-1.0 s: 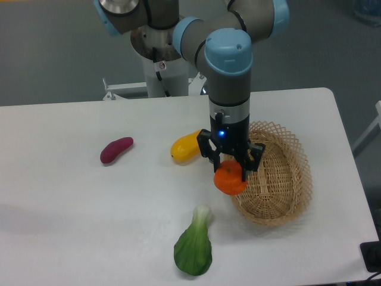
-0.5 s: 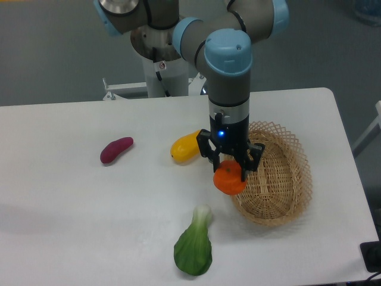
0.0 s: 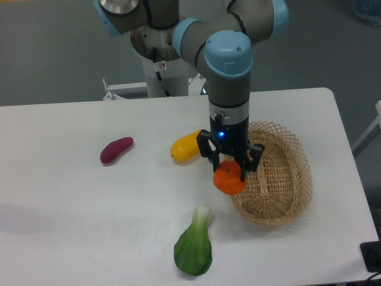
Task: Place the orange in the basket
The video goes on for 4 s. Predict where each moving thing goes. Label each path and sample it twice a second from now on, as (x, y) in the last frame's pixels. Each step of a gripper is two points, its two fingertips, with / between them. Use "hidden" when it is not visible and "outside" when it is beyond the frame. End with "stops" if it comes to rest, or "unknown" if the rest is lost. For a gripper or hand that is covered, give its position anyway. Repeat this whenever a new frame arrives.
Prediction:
orange: (230, 178) (255, 168) (262, 169) (258, 169) (255, 170) stops
gripper: (241, 177)/(220, 171) (265, 168)/(245, 160) (278, 171)/(260, 162) (269, 170)/(252, 163) (268, 170)/(246, 160) (277, 172)/(247, 159) (283, 170)/(252, 157) (287, 165)/(256, 151) unknown

